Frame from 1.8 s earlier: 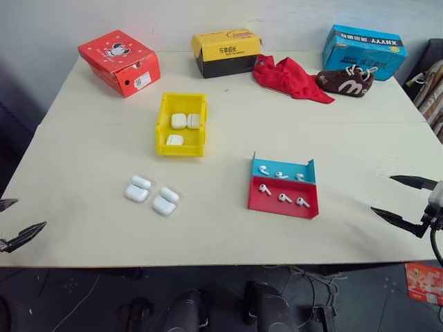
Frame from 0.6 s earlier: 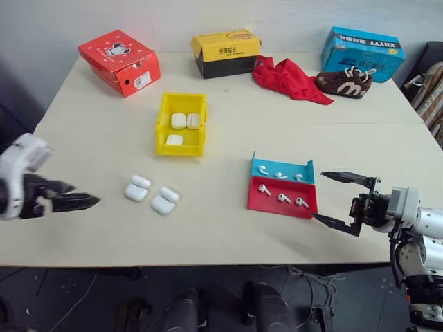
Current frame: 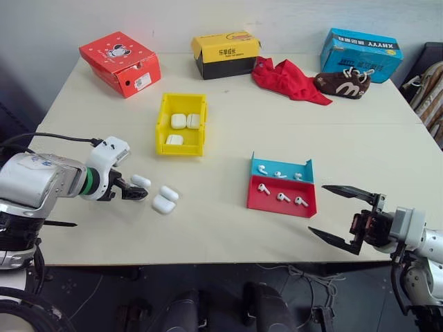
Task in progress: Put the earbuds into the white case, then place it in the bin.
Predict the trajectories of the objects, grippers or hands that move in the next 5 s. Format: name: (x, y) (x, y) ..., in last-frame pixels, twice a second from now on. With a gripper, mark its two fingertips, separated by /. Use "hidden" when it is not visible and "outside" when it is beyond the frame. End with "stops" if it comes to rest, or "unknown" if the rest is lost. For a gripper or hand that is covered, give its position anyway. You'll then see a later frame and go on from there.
white earbud case: (138, 189) (144, 184) (145, 181) (145, 177) (144, 177) (143, 177) (145, 177) (152, 173) (170, 181) (194, 195) (219, 209)
white earbud: (301, 201) (306, 203) (307, 203) (307, 203) (306, 203) (305, 202) (305, 202) (307, 204) stops
white earbud: (280, 175) (285, 176) (286, 176) (286, 176) (286, 176) (284, 176) (285, 176) (286, 177) stops
white earbud: (299, 177) (305, 179) (305, 179) (305, 179) (304, 179) (303, 178) (303, 178) (305, 179) stops
red and blue tray: (282, 187) (287, 188) (288, 188) (288, 188) (287, 188) (286, 188) (286, 188) (288, 189) stops
left gripper: (148, 194)/(127, 182) (152, 196)/(132, 182) (145, 192)/(131, 182) (138, 188)/(131, 183) (137, 192)/(128, 178) (144, 194)/(135, 172) (149, 193)/(142, 168) (157, 190)/(151, 164) (176, 198)/(169, 171) (202, 214)/(194, 184) (229, 230)/(218, 197)
right gripper: (307, 227)/(321, 186) (307, 221)/(323, 181) (307, 221)/(324, 182) (307, 222)/(324, 184) (309, 227)/(325, 189) (311, 235)/(327, 197) (321, 238)/(338, 201) (341, 238)/(361, 204) (340, 232)/(358, 203) (325, 222)/(337, 200) (310, 212)/(316, 196)

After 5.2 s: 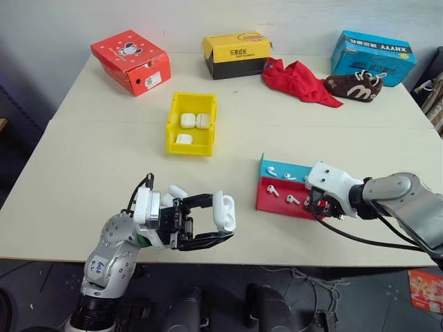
white earbud case: (224, 212) (226, 214) (226, 214) (226, 214) (228, 203) (230, 177) (234, 169) (234, 169) (232, 170) (218, 175) (216, 176)
white earbud: (310, 203) (309, 203) hidden hidden hidden (289, 140) (246, 160) (242, 156) (238, 164) (222, 168) (221, 169)
left gripper: (234, 233)/(223, 199) (236, 236)/(226, 201) (236, 236)/(226, 201) (236, 236)/(226, 201) (238, 225)/(226, 191) (239, 202)/(228, 168) (244, 195)/(231, 164) (244, 192)/(231, 164) (242, 194)/(229, 165) (227, 197)/(216, 170) (226, 198)/(214, 171)
right gripper: (306, 210)/(311, 196) (304, 208)/(309, 197) (305, 208)/(309, 198) (305, 205)/(308, 200) (299, 187)/(302, 180) (284, 142)/(287, 129) (241, 164)/(245, 149) (236, 160)/(239, 146) (262, 175)/(270, 148) (349, 205)/(364, 174) (327, 192)/(338, 169)

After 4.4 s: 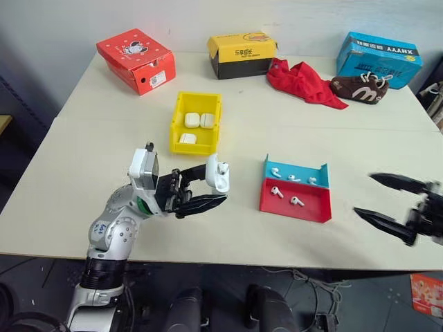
white earbud case: (218, 174) (217, 176) (215, 177) (215, 178) (215, 178) (216, 178) (215, 178) (214, 179) stops
right gripper: (353, 208)/(369, 175) (331, 194)/(343, 170) (309, 181)/(317, 164) (298, 177)/(303, 167) (306, 179)/(310, 170) (310, 180)/(313, 171) (310, 179)/(313, 172) (305, 177)/(309, 169) (295, 174)/(301, 162) (290, 172)/(296, 163) (288, 173)/(293, 167)

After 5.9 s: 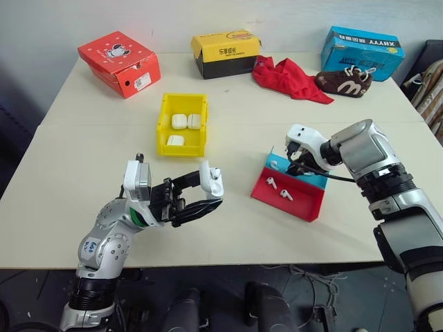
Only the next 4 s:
white earbud case: (212, 181) (213, 168) (223, 149) (228, 143) (226, 141) (229, 159) (235, 177) (220, 160) (193, 116)
white earbud: (215, 173) (217, 160) (226, 142) (232, 136) (228, 133) hidden hidden hidden hidden
white earbud: hidden (279, 115) (242, 127) (235, 138) (233, 143) hidden hidden hidden hidden
white earbud: (309, 172) (307, 172) hidden hidden hidden hidden hidden hidden (319, 176)
red and blue tray: (290, 186) (289, 185) (290, 186) (291, 186) (292, 187) (293, 187) (295, 188) (297, 189) (299, 190)
left gripper: (223, 201)/(210, 175) (225, 187)/(210, 163) (237, 168)/(219, 146) (243, 161)/(224, 141) (240, 159)/(221, 139) (239, 176)/(225, 153) (241, 191)/(231, 166) (228, 173)/(215, 152) (203, 124)/(186, 114)
right gripper: (286, 172)/(290, 169) (278, 125)/(278, 118) (238, 127)/(238, 120) (231, 137)/(232, 130) (241, 158)/(241, 145) (242, 166)/(243, 158) (233, 170)/(234, 167) (269, 169)/(273, 160) (322, 185)/(346, 154)

